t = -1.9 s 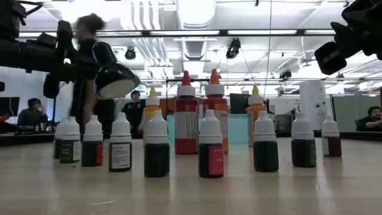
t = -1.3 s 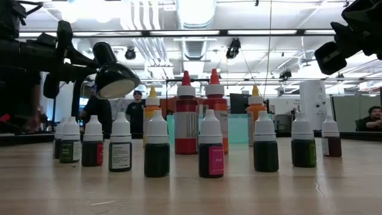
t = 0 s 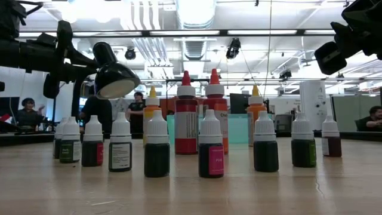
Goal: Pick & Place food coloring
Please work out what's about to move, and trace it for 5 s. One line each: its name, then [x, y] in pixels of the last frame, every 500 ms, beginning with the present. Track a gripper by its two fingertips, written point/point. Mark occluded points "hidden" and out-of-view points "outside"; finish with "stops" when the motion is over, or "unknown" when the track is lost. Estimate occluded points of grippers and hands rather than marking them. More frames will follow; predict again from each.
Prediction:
robot's right gripper: [343, 18]/[334, 26] [343, 18]/[334, 26] [343, 18]/[334, 25] [342, 18]/[333, 26] [316, 30]/[311, 37] [301, 16]/[298, 23] [300, 18]/[298, 25] [293, 27]/[291, 36] [283, 28]/[283, 42] [292, 59]/[291, 67] [276, 75]/[280, 81]

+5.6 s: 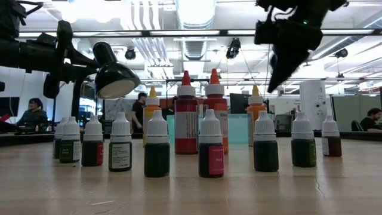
orange food coloring bottle with yellow tip: [257, 117] [257, 117] [257, 117] [257, 117] [257, 117] [255, 116] [253, 79] [251, 103] [254, 112] [254, 118] [253, 118]
robot's right gripper: [269, 90]/[267, 93] [269, 99]/[263, 101] [263, 100]/[256, 101] [258, 102]/[252, 103] [255, 103]/[251, 104] [254, 103]/[251, 103] [248, 61]/[248, 65] [247, 89]/[249, 90] [251, 108]/[252, 109] [255, 107]/[257, 109] [244, 84]/[246, 86]

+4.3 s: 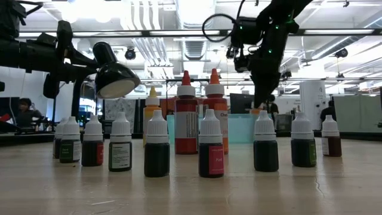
robot's left gripper: [97, 75]/[99, 70] [97, 74]/[99, 70] [97, 74]/[99, 70] [95, 67]/[95, 61] [108, 24]/[107, 18] [140, 47]/[142, 44] [156, 61]/[156, 59] [154, 87]/[153, 86] [153, 64]/[153, 61] [163, 49]/[164, 45] [159, 54]/[158, 48]
robot's right gripper: [256, 109]/[258, 110] [252, 100]/[255, 101] [227, 61]/[232, 66] [228, 66]/[233, 70] [228, 66]/[233, 70] [232, 68]/[236, 72] [246, 76]/[250, 80] [249, 77]/[252, 80] stops

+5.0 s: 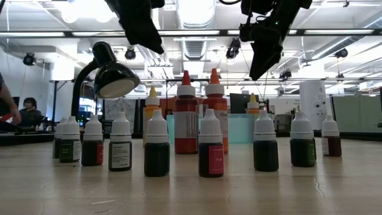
yellow food coloring bottle: [153, 118] [153, 118] [153, 118] [153, 118] [153, 118] [158, 97] [173, 85] hidden hidden hidden hidden
robot's left gripper: [161, 53]/[159, 47] [152, 83]/[146, 82] [153, 99]/[147, 99] [156, 101]/[150, 101] [156, 106]/[152, 106] [159, 87]/[157, 87] [177, 64]/[178, 63] [186, 92]/[188, 92] [183, 107]/[186, 108] [183, 110]/[186, 110] [183, 93]/[186, 93]
robot's right gripper: [251, 78]/[253, 81] [253, 79]/[255, 82] [252, 79]/[255, 82] [252, 79]/[255, 82] [252, 79]/[255, 82] [252, 79]/[255, 81] [253, 67]/[256, 70] [255, 71]/[259, 74] [257, 74]/[262, 77] stops

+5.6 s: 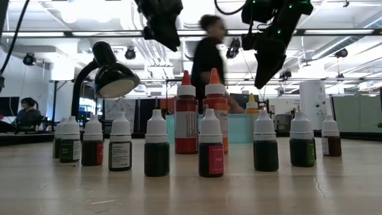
large red food coloring bottle: [186, 115] [186, 115] [186, 115] [186, 115] [187, 115] [188, 114] [190, 114] [190, 114] [184, 113] [177, 111] [193, 74]
robot's left gripper: [176, 50]/[178, 47] [174, 72]/[170, 70] [179, 68]/[175, 64] [174, 82]/[171, 76] [181, 92]/[180, 87] [187, 96]/[188, 93] [188, 97]/[188, 92] [198, 90]/[197, 84] [197, 102]/[197, 100] [188, 101]/[188, 100] [203, 61]/[205, 59]
robot's right gripper: [256, 88]/[258, 90] [254, 86]/[257, 88] [272, 90]/[271, 92] [268, 89]/[265, 90] [266, 89]/[263, 90] [266, 89]/[263, 90] [263, 88]/[261, 89] [262, 88]/[260, 89] [262, 88]/[260, 89] [258, 87]/[256, 88] [260, 64]/[259, 67]

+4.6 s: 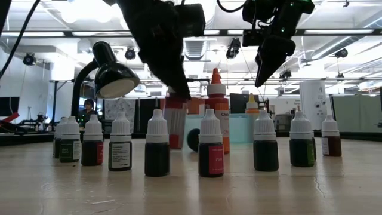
large red food coloring bottle: [175, 111] [198, 64] [198, 82] [196, 100] [198, 117] [197, 121] stops
robot's left gripper: [187, 95]/[187, 94] [204, 58]/[206, 55] [199, 81]/[203, 80] [198, 92]/[201, 92] [200, 109]/[203, 109] [200, 110]/[203, 110] [201, 109]/[204, 110] [199, 113]/[201, 114] [201, 109]/[204, 109] [203, 97]/[207, 97] [205, 79]/[207, 78]
robot's right gripper: [258, 87]/[256, 88] [262, 56]/[263, 60] [267, 55]/[270, 59] [257, 66]/[263, 69] [250, 72]/[258, 75] stops

